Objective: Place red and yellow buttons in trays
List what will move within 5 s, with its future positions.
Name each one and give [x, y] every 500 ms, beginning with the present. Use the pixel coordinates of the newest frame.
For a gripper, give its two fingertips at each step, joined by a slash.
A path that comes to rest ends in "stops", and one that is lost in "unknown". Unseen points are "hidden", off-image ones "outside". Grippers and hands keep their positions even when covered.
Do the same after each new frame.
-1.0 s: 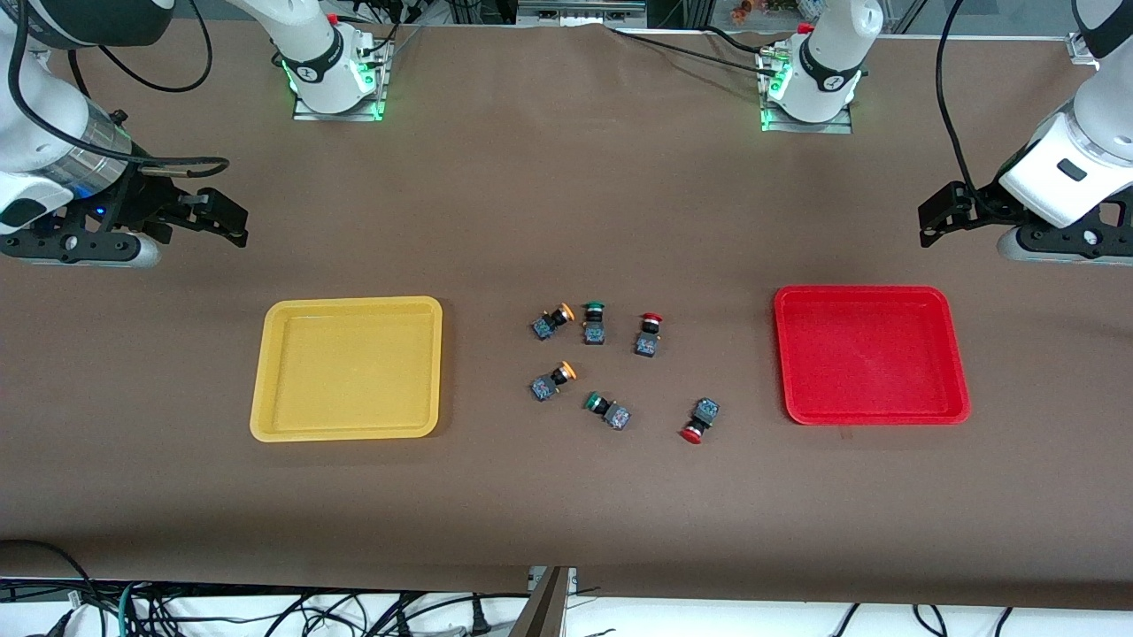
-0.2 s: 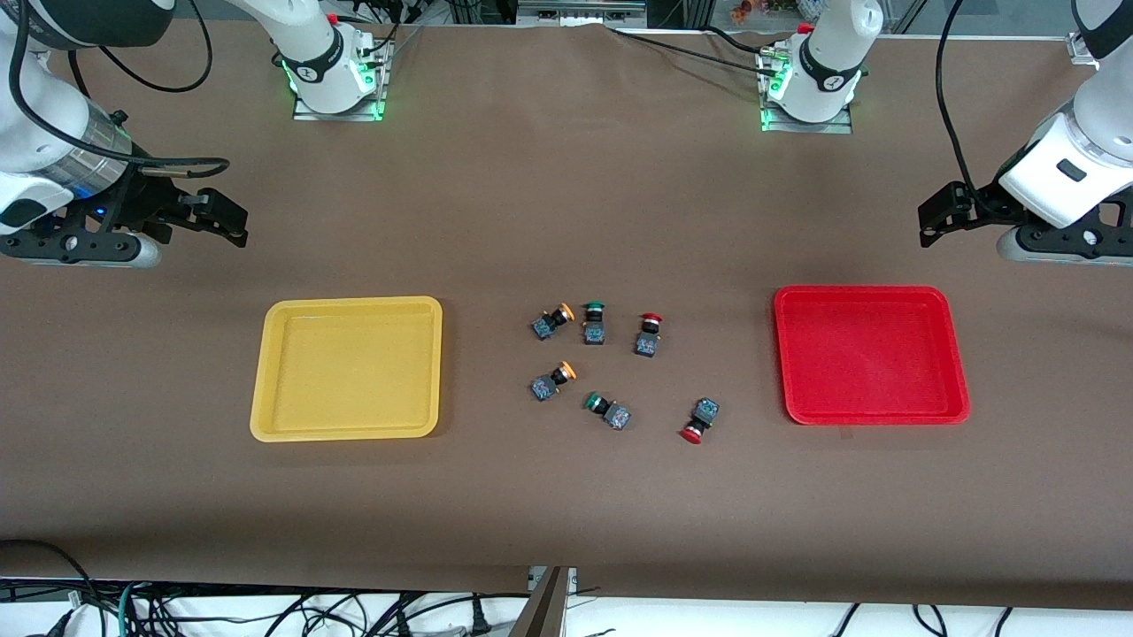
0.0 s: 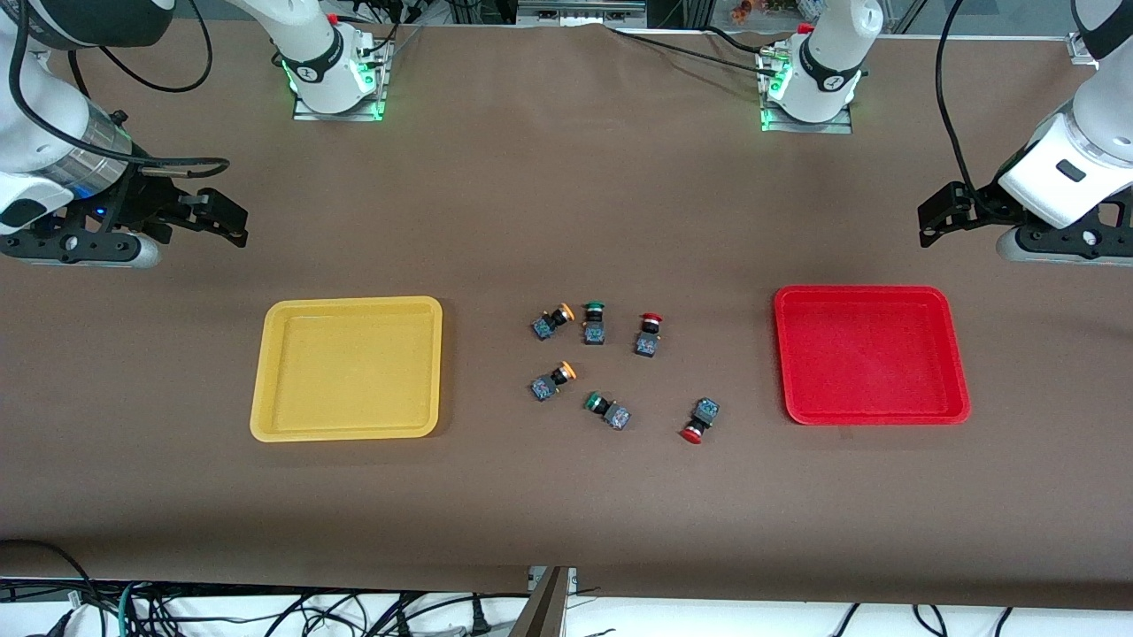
yellow push button: [552, 322] [552, 322] [552, 322] [552, 322] [552, 322] [552, 322] [552, 322] [552, 322] [552, 322] [491, 327] [387, 344]
red push button: [699, 419] [699, 419] [699, 419] [699, 419] [699, 419] [699, 419] [699, 419] [699, 419] [704, 416] [782, 376] [833, 367]
robot's left gripper: [923, 240]/[997, 244] [920, 240]/[993, 244] [884, 253]/[953, 260] [794, 326]/[849, 336] [736, 398]/[787, 409] [670, 409]/[715, 426] [672, 410]/[716, 430] [675, 409]/[711, 426] [694, 411]/[713, 420] [774, 357]/[792, 369] [834, 356]/[848, 371]
robot's right gripper: [173, 239]/[242, 242] [173, 239]/[242, 241] [173, 239]/[242, 241] [183, 255]/[251, 257] [253, 292]/[314, 293] [388, 310]/[434, 332] [487, 309]/[520, 340] [527, 301]/[556, 333] [540, 305]/[562, 329] [483, 321]/[500, 335] [370, 342]/[390, 351]

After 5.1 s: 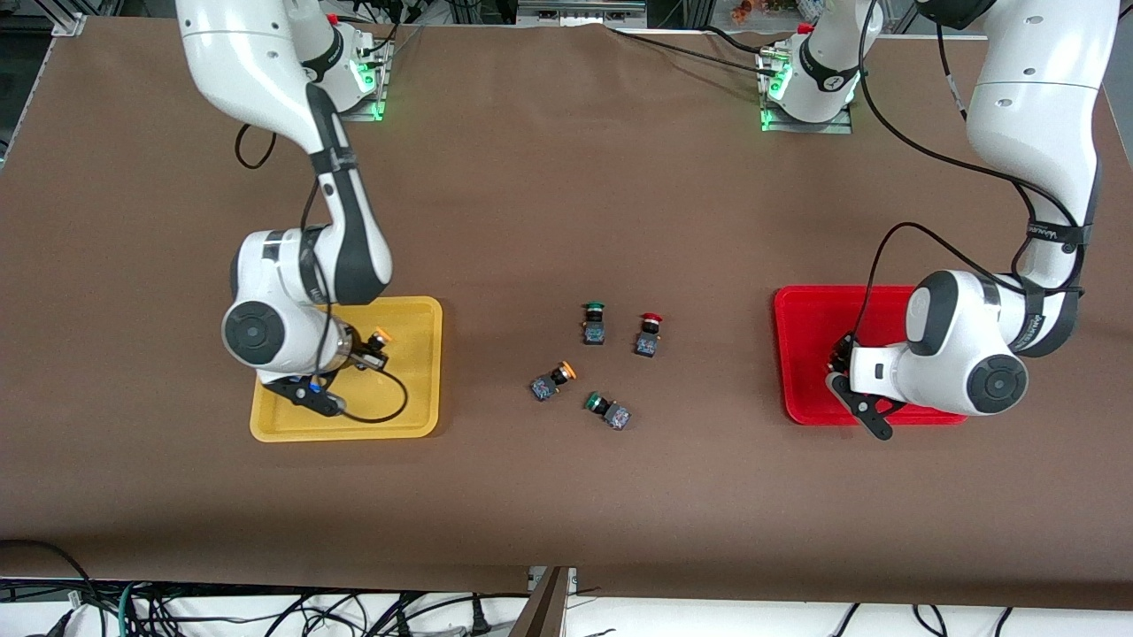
yellow push button: [552, 380] [552, 380] [552, 380] [552, 380] [541, 380] [486, 376] [430, 372] [412, 366] stops
red push button: [648, 334] [648, 334] [648, 334] hidden hidden hidden hidden hidden hidden hidden [885, 352]
robot's left gripper: [833, 354]/[849, 372] [792, 350]/[830, 383] [662, 364]/[711, 371] [624, 348]/[670, 350] [628, 338]/[664, 341] [640, 344]/[660, 345] [735, 353]/[757, 359] [855, 359]/[870, 376] [877, 347]/[895, 378] [839, 310]/[878, 348] [890, 270]/[953, 290]
robot's right gripper: [358, 346]/[378, 355] [348, 347]/[382, 361] [435, 352]/[464, 376] [512, 375]/[535, 402] [538, 366]/[560, 393] [532, 374]/[545, 388] [428, 374]/[446, 385] [397, 361]/[419, 372] [384, 360]/[425, 379] [356, 329]/[407, 343] [273, 280]/[333, 287]

